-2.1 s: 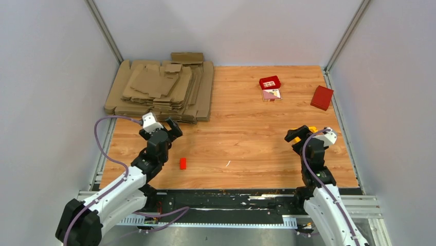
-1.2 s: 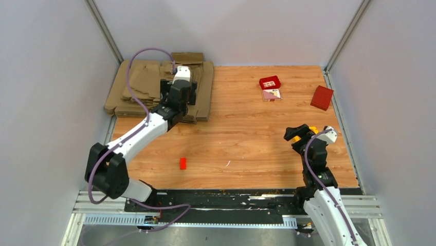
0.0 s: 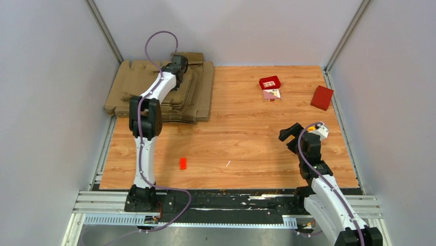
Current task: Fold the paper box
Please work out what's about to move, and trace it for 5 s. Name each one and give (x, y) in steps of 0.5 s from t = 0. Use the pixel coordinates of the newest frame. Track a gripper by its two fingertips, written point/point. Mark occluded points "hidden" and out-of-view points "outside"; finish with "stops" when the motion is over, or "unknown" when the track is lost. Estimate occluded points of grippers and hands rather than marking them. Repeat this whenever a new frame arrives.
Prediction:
brown cardboard box blank: (164, 82) (169, 83) hidden (229, 135) (226, 133) (224, 134) (223, 136) (225, 142) (226, 141) (228, 139) (229, 139)
robot's left gripper: (164, 89)/(164, 89) (170, 76)/(170, 76) (216, 113)/(216, 113) (236, 139)/(246, 142) (202, 115)/(219, 120) (191, 118)/(208, 122) (193, 121)/(209, 125) (205, 124)/(216, 129) (198, 126)/(210, 130) (193, 133)/(207, 136) (205, 138)/(215, 141)
robot's right gripper: (282, 131)/(295, 141) (281, 130)/(295, 141) (282, 128)/(296, 138) (268, 131)/(281, 136) (249, 140)/(260, 142) (237, 137)/(246, 139) (242, 131)/(245, 132) (243, 127)/(249, 129) (246, 136)/(249, 136) (251, 134)/(251, 134) (252, 137)/(252, 137)

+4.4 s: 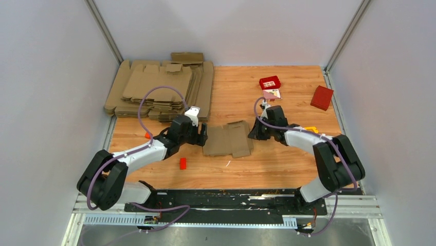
robot's left gripper: (193, 133)/(207, 137) (203, 138)/(214, 141) (217, 137)/(217, 137) (215, 133)/(215, 133) (212, 133)/(212, 133) (211, 133)/(211, 133) (210, 135)/(210, 135) (215, 135)/(215, 135) (217, 138)/(217, 138) (215, 136)/(219, 140) (215, 137)/(215, 137)
robot's right gripper: (249, 135)/(249, 135) (252, 136)/(252, 136) (250, 137)/(251, 137) (245, 133)/(250, 133) (233, 141)/(245, 138) (232, 149)/(245, 144) (231, 149)/(241, 144) (237, 141)/(243, 139) (244, 136)/(249, 135) (249, 134)/(250, 134) (246, 138)/(248, 137)

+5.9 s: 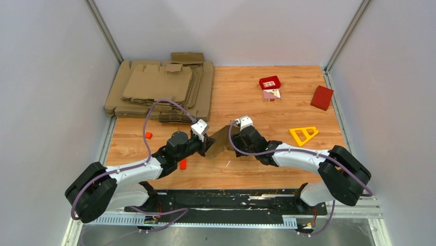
robot's left gripper: (215, 140)/(215, 140) (218, 140)/(218, 140) (219, 139)/(219, 139) (219, 140)/(219, 140) (221, 140)/(221, 140) (221, 140)/(221, 140) stops

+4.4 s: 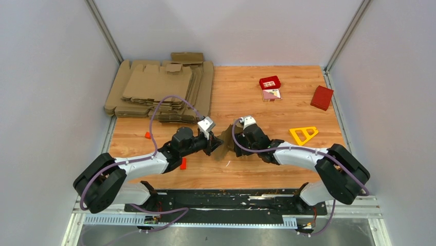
robot's right gripper: (235, 149)/(247, 145) (232, 150)/(247, 145) (235, 149)/(246, 145) (235, 147)/(248, 144) (234, 150)/(251, 146) (238, 149)/(257, 145) (237, 152)/(255, 147) (238, 153)/(252, 149) (241, 149)/(249, 147) (243, 146)/(249, 145) (242, 145)/(249, 144)

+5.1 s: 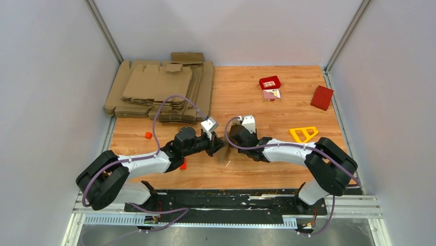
robot's right gripper: (242, 145)/(249, 144) (242, 145)/(249, 144) (241, 147)/(250, 146) (240, 144)/(246, 143) (238, 142)/(249, 142) (241, 142)/(248, 143) (241, 144)/(250, 144) (239, 145)/(258, 143) (237, 142)/(255, 136) (246, 119)/(265, 116) (241, 125)/(251, 122)

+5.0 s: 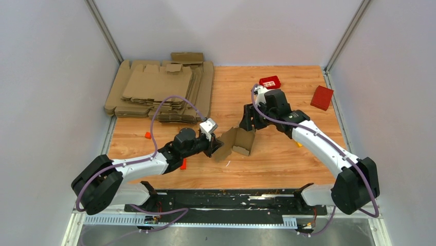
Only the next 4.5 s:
brown cardboard box blank: (234, 143) (233, 144) (234, 145) (235, 146) (237, 147) (239, 148) stops
robot's left gripper: (223, 143)/(223, 143) (224, 144)/(224, 144) (223, 144)/(224, 145) (210, 135)/(222, 145) (203, 156)/(212, 157) (217, 169)/(224, 169) (229, 162)/(235, 162) (232, 164)/(237, 163) (236, 161)/(236, 161) (218, 157)/(218, 157)
robot's right gripper: (241, 125)/(251, 122) (236, 137)/(246, 132) (238, 140)/(246, 135) (243, 140)/(248, 137) (248, 144)/(253, 142) (252, 149)/(257, 148) (253, 151)/(258, 150) (253, 151)/(258, 150) (251, 152)/(257, 151) (242, 158)/(259, 156)

